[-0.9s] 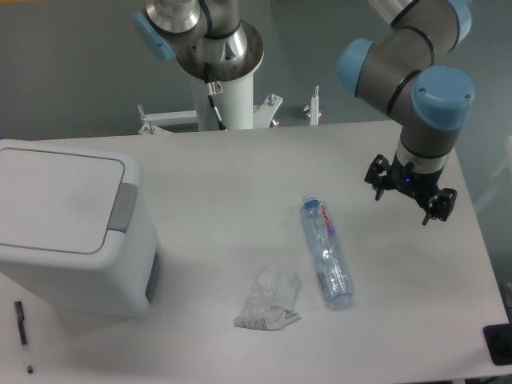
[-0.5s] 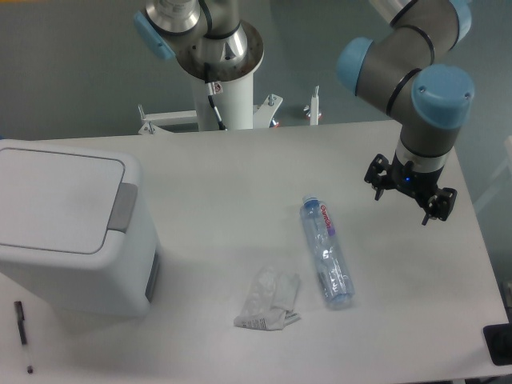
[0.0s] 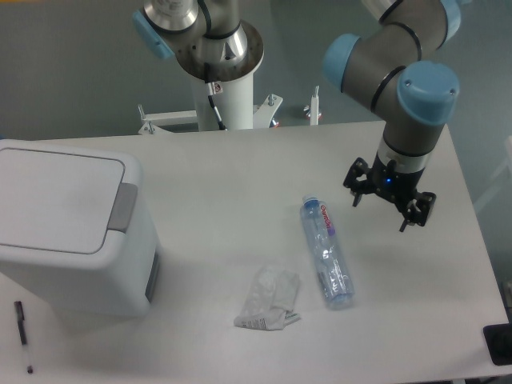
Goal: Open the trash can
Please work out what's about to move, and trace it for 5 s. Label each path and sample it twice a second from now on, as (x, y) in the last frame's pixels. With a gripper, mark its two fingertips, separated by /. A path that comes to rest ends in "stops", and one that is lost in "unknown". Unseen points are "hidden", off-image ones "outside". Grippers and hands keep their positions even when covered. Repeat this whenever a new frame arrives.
gripper: (406, 226)/(363, 202) (366, 243)/(318, 228) (331, 260)/(279, 246) (279, 250)/(222, 233) (223, 242)/(165, 219) (195, 237)/(137, 215) (190, 236)/(134, 214) (190, 235)/(134, 214) (187, 231)/(131, 209) stops

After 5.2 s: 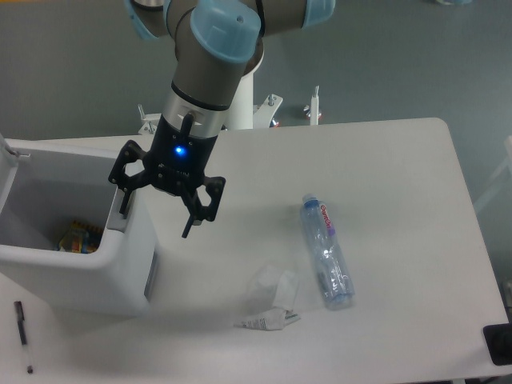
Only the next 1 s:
gripper: (183, 231)/(127, 209) (216, 232)/(157, 212) (290, 247)/(234, 232)

